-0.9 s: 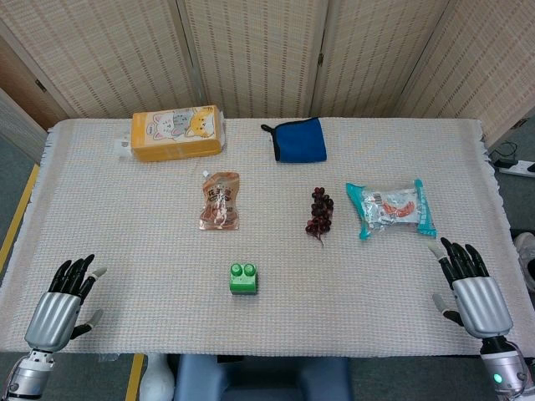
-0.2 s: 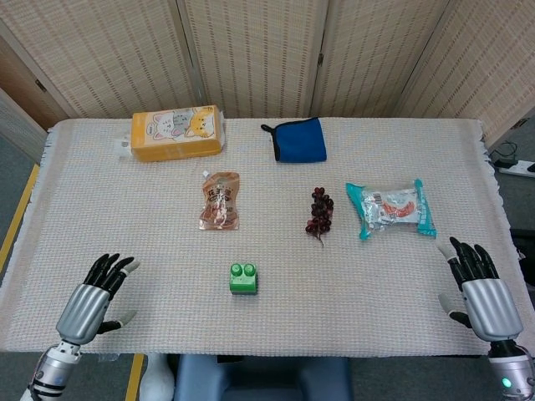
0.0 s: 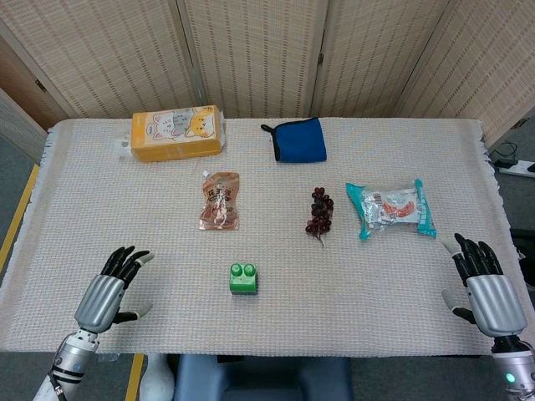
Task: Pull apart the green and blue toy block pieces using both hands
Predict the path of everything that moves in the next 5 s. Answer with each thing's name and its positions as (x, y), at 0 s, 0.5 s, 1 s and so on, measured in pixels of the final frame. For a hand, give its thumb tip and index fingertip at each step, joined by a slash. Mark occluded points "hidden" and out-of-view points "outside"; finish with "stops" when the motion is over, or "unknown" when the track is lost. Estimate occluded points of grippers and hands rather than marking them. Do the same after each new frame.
green toy block: (243, 278) (243, 278) (243, 278) (243, 278) (243, 278) (243, 278) (244, 279) (240, 277) (230, 268) (222, 257) (222, 250)
blue toy block: (244, 282) (244, 282) (244, 282) (244, 282) (244, 282) (244, 282) (245, 282) (243, 279) (236, 269) (232, 258) (233, 250)
left robot hand: (151, 305)/(154, 255) (198, 310)/(200, 260) (214, 295)/(215, 249) (225, 295)/(226, 251) (235, 293)/(236, 252) (241, 294)/(242, 255) (245, 295)/(244, 260) (243, 292)/(242, 260) (234, 284)/(231, 252) (227, 274)/(222, 241) (227, 265)/(222, 231)
right robot hand: (443, 292)/(442, 241) (445, 289)/(446, 238) (454, 286)/(458, 233) (454, 283)/(459, 232) (454, 283)/(458, 231) (456, 282)/(460, 230) (457, 282)/(463, 230) (453, 282)/(459, 230) (415, 278)/(415, 227) (350, 273)/(343, 223) (291, 268)/(282, 220)

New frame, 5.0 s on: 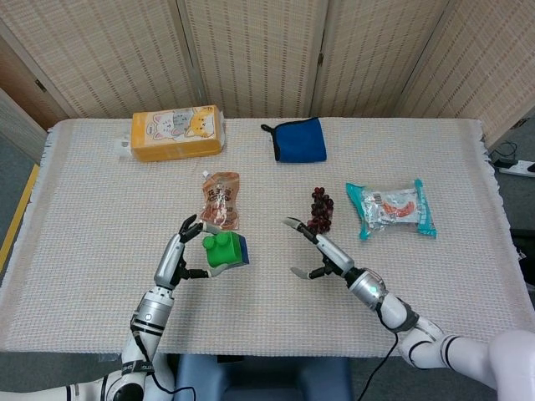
green toy block: (222, 250) (221, 246) (225, 251) (228, 252) (229, 252) (228, 250) (226, 247) (209, 244) (178, 251) (171, 272) (174, 277)
blue toy block: (233, 250) (232, 246) (237, 251) (239, 253) (240, 252) (241, 251) (247, 254) (260, 252) (300, 243) (324, 243) (334, 246)
left robot hand: (227, 265)/(222, 231) (226, 263)/(220, 229) (229, 267)/(223, 233) (231, 269)/(227, 235) (232, 268)/(228, 235) (232, 266)/(227, 233) (230, 263)/(224, 230) (213, 260)/(208, 227) (182, 267)/(176, 236) (173, 287)/(170, 257) (176, 290)/(173, 261)
right robot hand: (291, 268)/(282, 220) (259, 267)/(253, 222) (250, 267)/(242, 223) (246, 270)/(236, 230) (245, 269)/(237, 233) (245, 266)/(239, 233) (252, 268)/(247, 237) (268, 265)/(262, 234) (306, 256)/(300, 226) (331, 256)/(323, 227) (339, 260)/(331, 231)

